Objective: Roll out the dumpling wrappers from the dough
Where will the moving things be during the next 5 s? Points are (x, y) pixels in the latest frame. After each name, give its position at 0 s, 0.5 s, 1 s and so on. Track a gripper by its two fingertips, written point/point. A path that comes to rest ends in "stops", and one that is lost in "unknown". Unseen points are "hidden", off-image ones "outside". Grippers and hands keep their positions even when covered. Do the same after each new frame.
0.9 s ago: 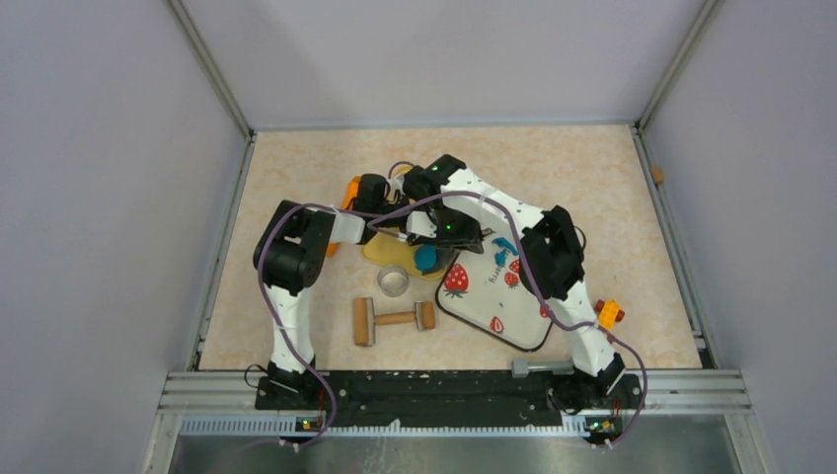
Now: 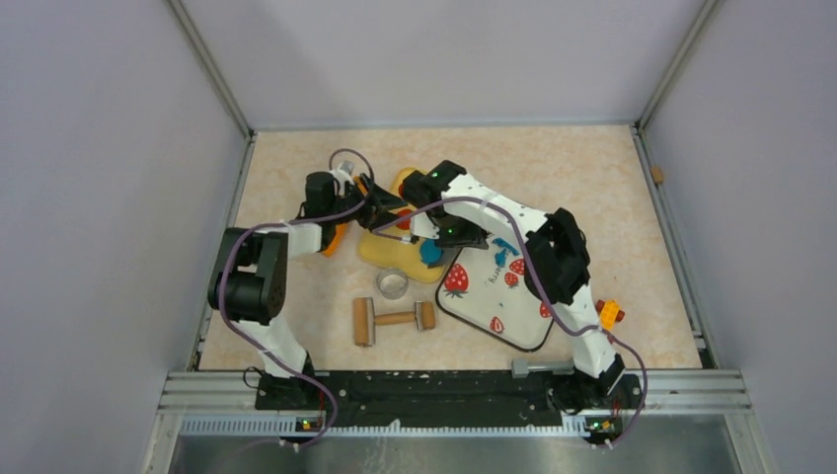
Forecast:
blue dough disc: (430, 251) (426, 245) (421, 244) (419, 245) (414, 247) (414, 249) (414, 250) (413, 250) (423, 251) (421, 249) (417, 247)
robot's left gripper: (400, 215)/(406, 202) (374, 215)/(381, 201) (398, 220)/(398, 220) (422, 226)/(422, 226) (421, 224)/(421, 224) (416, 227)/(416, 227) (423, 241)/(423, 241) (419, 241)/(419, 241) (422, 226)/(422, 226) (405, 223)/(405, 223) (378, 221)/(378, 221)
robot's right gripper: (485, 244)/(485, 235) (478, 230)/(477, 221) (471, 228)/(470, 219) (468, 233)/(467, 224) (465, 240)/(465, 231) (463, 246)/(464, 237) (463, 245)/(464, 237) (463, 245)/(464, 236) (480, 246)/(480, 237) (489, 244)/(489, 234) (466, 233)/(465, 224)

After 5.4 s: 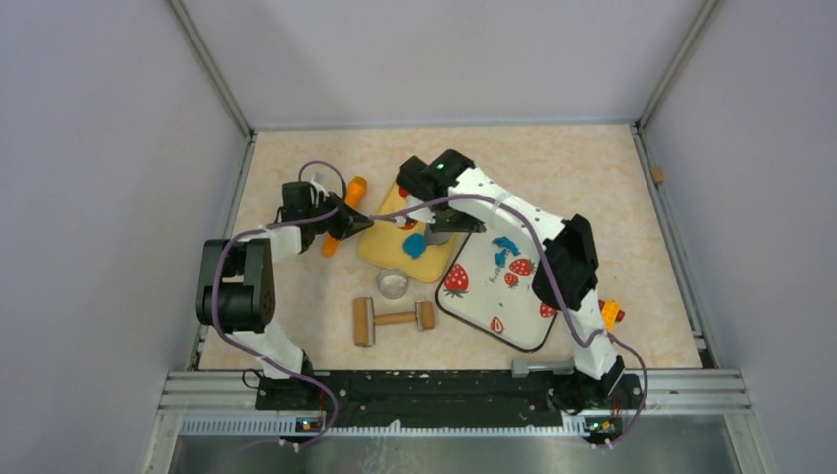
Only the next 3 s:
metal scraper with wooden handle: (447, 227) (556, 224) (613, 248) (619, 262) (613, 263) stops
robot's left gripper: (373, 222)/(373, 221) (412, 227)/(412, 227) (407, 219)/(409, 219) (404, 222)/(407, 222) (383, 212)/(389, 213) (332, 137)/(365, 141) (297, 124)/(337, 127)
robot's right gripper: (484, 226)/(484, 216) (582, 221)/(589, 215) (638, 281)/(648, 280) (624, 285)/(634, 284) (616, 262)/(649, 259) (616, 202)/(653, 204) (636, 120)/(683, 121)

